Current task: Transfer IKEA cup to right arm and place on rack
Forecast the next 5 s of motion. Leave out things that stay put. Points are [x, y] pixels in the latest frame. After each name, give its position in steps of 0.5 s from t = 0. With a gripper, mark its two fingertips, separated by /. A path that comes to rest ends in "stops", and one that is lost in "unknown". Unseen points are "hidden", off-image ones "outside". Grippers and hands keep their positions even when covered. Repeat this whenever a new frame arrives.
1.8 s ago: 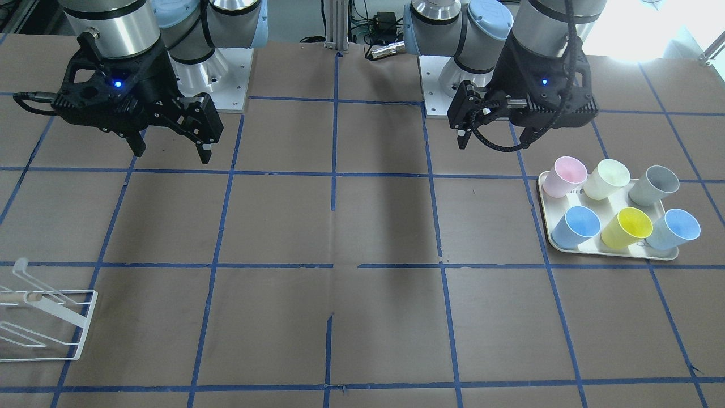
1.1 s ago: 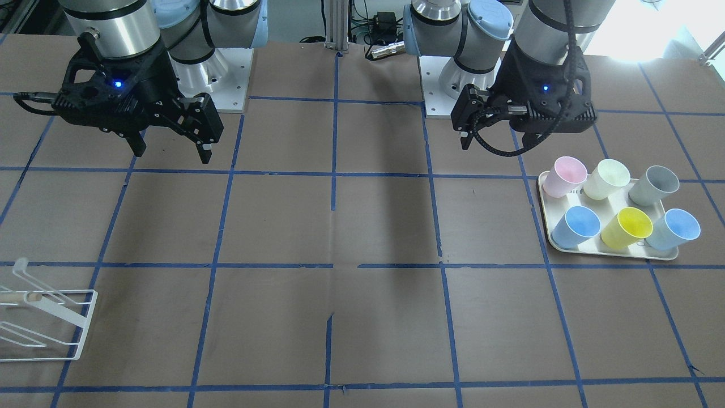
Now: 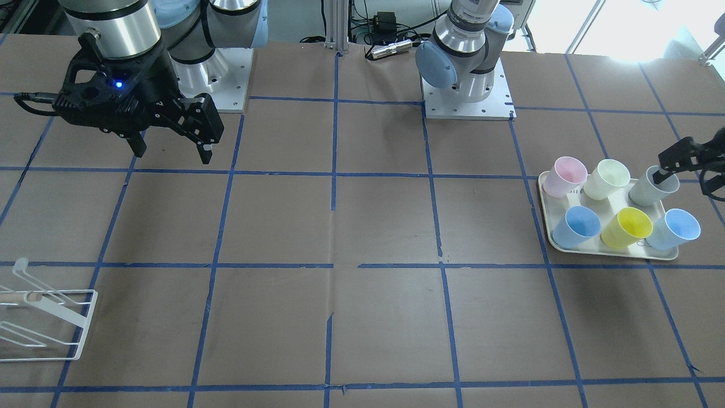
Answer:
grey plastic cup: [654, 186] [654, 186] [654, 186] [652, 186] [651, 187] [656, 182] [666, 174] [677, 166] [650, 160] [588, 155] [526, 150]
robot's left gripper: [698, 191]/[653, 181] outside/[689, 167] outside/[687, 171] [702, 192]/[666, 181] [693, 192]/[658, 181] [672, 185]/[653, 179] [664, 180]/[662, 180] [688, 172]/[687, 172] [700, 153]/[698, 152] [661, 141]/[661, 140] [559, 149]/[559, 148]
robot's right gripper: [205, 160]/[145, 154] [205, 160]/[145, 154] [204, 159]/[145, 153] [204, 158]/[144, 152] [204, 157]/[144, 150] [204, 157]/[144, 151] [204, 157]/[144, 151] [204, 158]/[144, 151] [204, 158]/[144, 151] [202, 158]/[142, 152] [192, 149]/[135, 139]

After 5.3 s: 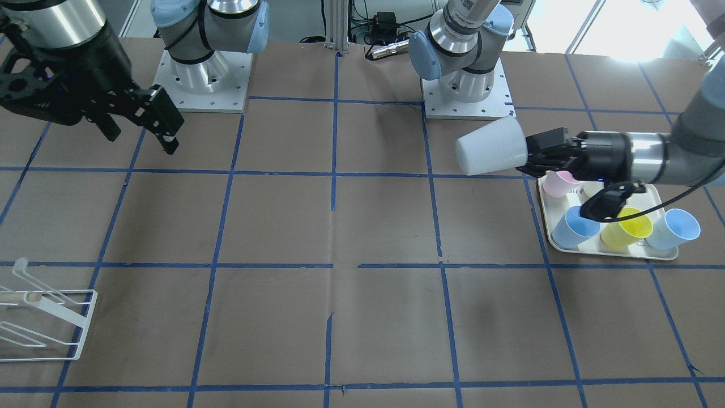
grey plastic cup: [493, 147] [379, 150] [334, 148] [297, 146] [282, 144] [276, 141] [275, 141] [278, 142] [268, 145] [231, 155] [191, 164]
robot's left gripper: [491, 153]/[492, 152] [375, 154]/[375, 154] [311, 160]/[311, 159] [293, 153]/[292, 152] [281, 148]/[280, 147] [279, 147]/[278, 147] [278, 146]/[278, 146] [278, 147]/[278, 145] [282, 151]/[280, 142] [320, 161]/[319, 144] [391, 178]/[400, 163]
robot's right gripper: [172, 149]/[120, 137] [175, 143]/[146, 135] [220, 152]/[211, 130] [233, 174]/[230, 142] [269, 176]/[263, 144] [274, 173]/[267, 143] [273, 171]/[265, 142] [274, 169]/[268, 146] [268, 170]/[263, 149] [226, 180]/[222, 159] [185, 188]/[173, 169]

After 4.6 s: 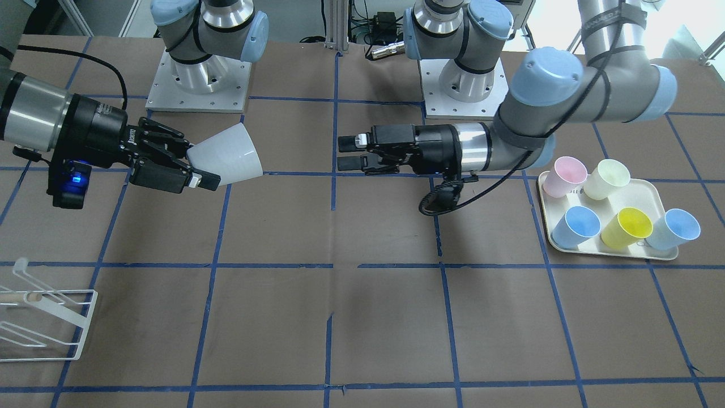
grey plastic cup: [225, 156] [185, 166] [143, 178] [99, 194] [58, 210] [42, 224] [25, 238] [18, 251] [26, 261] [34, 271] [39, 278]
robot's left gripper: [332, 163]/[333, 146] [396, 182]/[406, 167] [405, 211]/[411, 205] [393, 225]/[381, 227] [406, 226]/[378, 226] [454, 217]/[407, 216] [505, 171]/[449, 173] [519, 152]/[461, 154] [534, 141]/[476, 143] [534, 147]/[477, 150] [533, 159]/[478, 162]
robot's right gripper: [220, 181]/[215, 160] [180, 189]/[166, 171] [141, 194]/[116, 181] [106, 214]/[72, 205] [61, 226]/[23, 215] [11, 239]/outside outside [1, 270]/outside [4, 276]/outside [7, 281]/outside [10, 275]/outside

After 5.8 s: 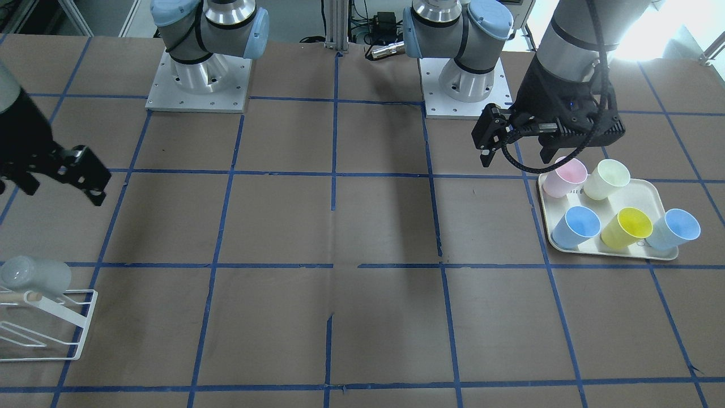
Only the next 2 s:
robot's right gripper: [98, 201]/[37, 190] [199, 168]/[139, 162] [222, 134]/[163, 133] [221, 131]/[163, 130] [213, 141]/[152, 141]

